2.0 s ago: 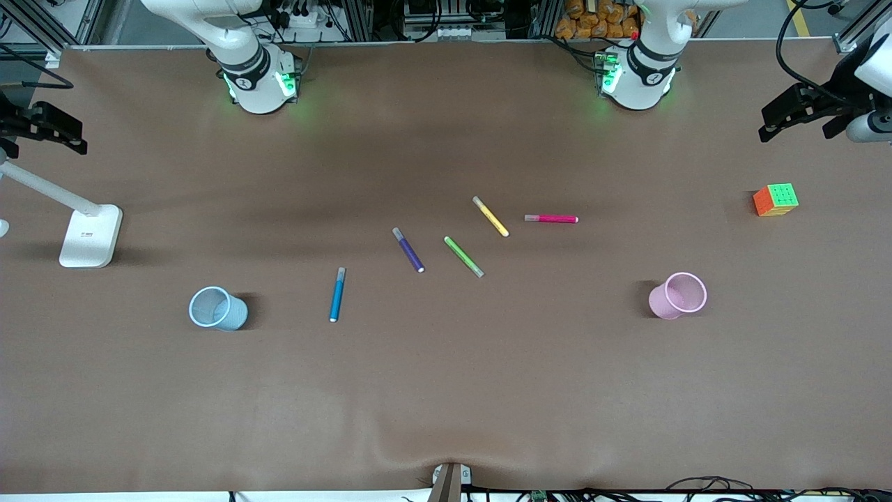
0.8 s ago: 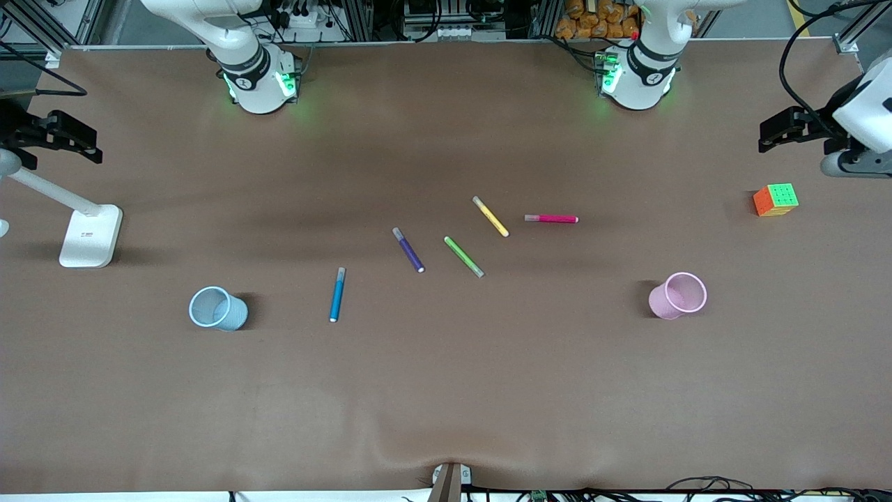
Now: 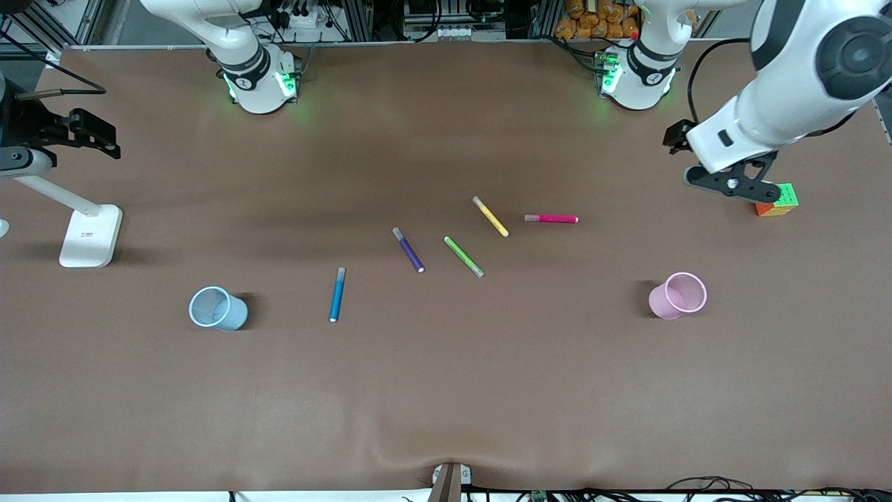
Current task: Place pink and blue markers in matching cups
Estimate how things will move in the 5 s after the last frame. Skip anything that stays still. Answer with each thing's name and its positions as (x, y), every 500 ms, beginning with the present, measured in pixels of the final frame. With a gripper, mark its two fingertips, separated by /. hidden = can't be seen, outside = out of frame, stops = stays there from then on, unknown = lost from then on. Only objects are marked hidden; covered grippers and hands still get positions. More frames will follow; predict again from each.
robot's left gripper: (674, 152)/(725, 164) (623, 151)/(665, 170) (594, 150)/(623, 180) (576, 155)/(594, 188) (566, 158)/(576, 192) (555, 172)/(557, 206) (545, 173)/(545, 206) (541, 184)/(542, 216) (540, 192)/(541, 221) (538, 197)/(538, 222) (538, 200)/(538, 222)
robot's right gripper: (59, 161)/(117, 153) (69, 159)/(128, 155) (95, 154)/(152, 150) (145, 155)/(199, 153) (184, 169)/(236, 166) (214, 175)/(265, 174) (243, 198)/(291, 197) (266, 221)/(311, 218) (292, 236)/(334, 233) (296, 245)/(336, 242) (314, 264)/(352, 260)

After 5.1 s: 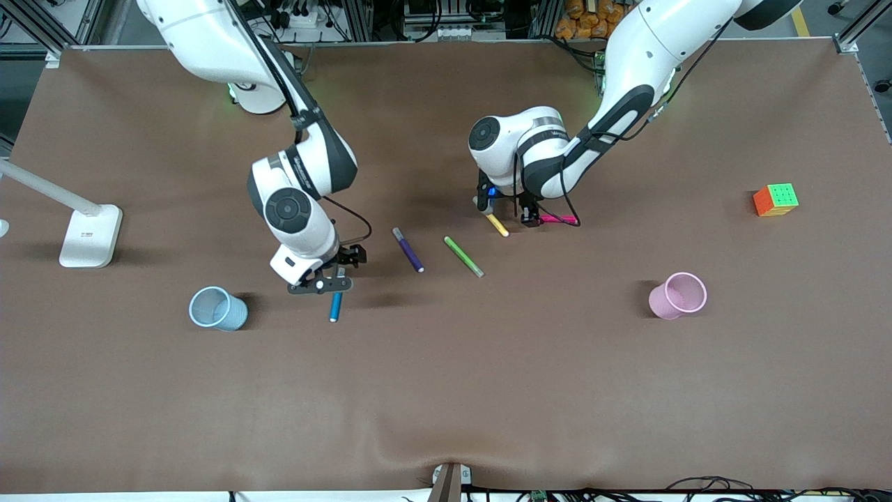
pink marker: (551, 219) (551, 219) (551, 219) (555, 217) (577, 217) (610, 219) hidden hidden hidden (711, 290) (699, 294)
blue marker: (337, 294) (337, 294) (337, 294) (337, 294) (337, 294) (337, 294) (337, 294) (340, 294) (330, 290) (310, 283) (282, 275)
robot's left gripper: (538, 200)/(538, 222) (538, 201)/(538, 220) (538, 203)/(538, 219) (537, 212)/(537, 217) (551, 214)/(552, 219) (588, 221)/(591, 227) (666, 248)/(671, 255) (703, 270)/(709, 277) (717, 278)/(722, 286) (704, 296)/(707, 304) (693, 297)/(695, 305)
robot's right gripper: (317, 268)/(354, 265) (320, 278)/(357, 275) (320, 280)/(357, 281) (323, 287)/(359, 287) (321, 288)/(356, 289) (321, 285)/(356, 286) (324, 284)/(355, 285) (337, 285)/(343, 285) (332, 282)/(338, 282) (305, 272)/(312, 271) (273, 259)/(280, 257)

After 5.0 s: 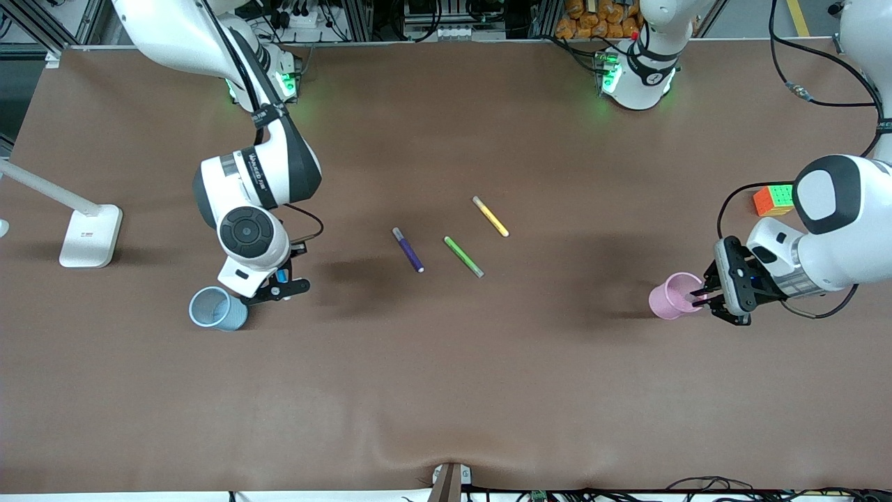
pink marker: (698, 294) (689, 292) (686, 291) (685, 291) (683, 290) (680, 292) (676, 298) stops
blue marker: (282, 275) hidden hidden hidden hidden (187, 293) hidden hidden hidden hidden (206, 308)
robot's left gripper: (693, 297)/(695, 305) (677, 291)/(678, 299) (685, 283)/(686, 291) (675, 279)/(676, 287) (677, 279)/(678, 286) (676, 280)/(677, 287) (680, 271)/(684, 297) (694, 259)/(701, 302) (694, 251)/(709, 295) (695, 253)/(722, 287) (715, 256)/(754, 274)
robot's right gripper: (272, 258)/(280, 257) (227, 254)/(235, 251) (181, 266)/(188, 261) (159, 273)/(166, 268) (157, 268)/(165, 264) (166, 271)/(173, 266) (170, 276)/(176, 271) (179, 287)/(184, 282) (183, 294)/(188, 288) (173, 310)/(198, 281) (152, 301)/(189, 270)

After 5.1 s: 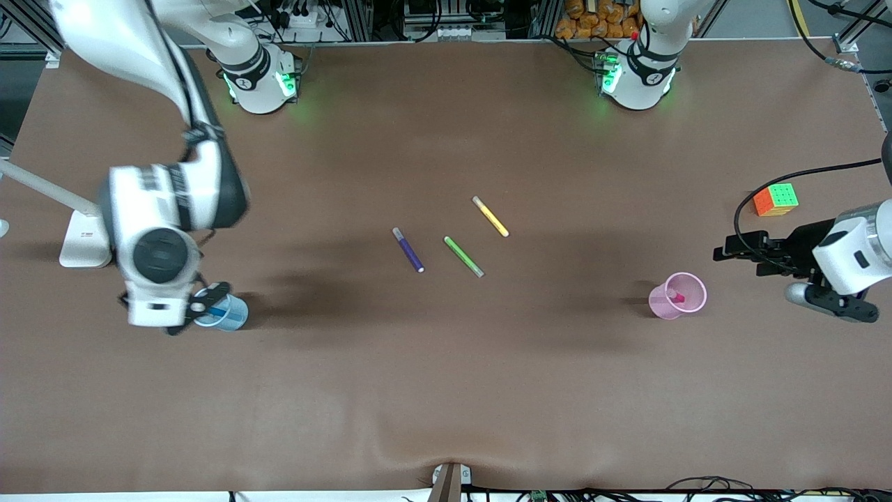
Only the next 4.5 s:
robot's left gripper: (717, 258)/(757, 272) (731, 240)/(778, 236) (747, 216)/(800, 208) (760, 215)/(813, 207) (773, 203)/(832, 192) (778, 189)/(837, 176) (758, 163)/(816, 157) (755, 142)/(816, 138) (759, 133)/(820, 129) (760, 129)/(823, 127)
robot's right gripper: (142, 296)/(182, 266) (61, 259)/(119, 235) (18, 224)/(81, 218) (11, 192)/(67, 191) (27, 176)/(82, 176) (23, 169)/(80, 167) stops

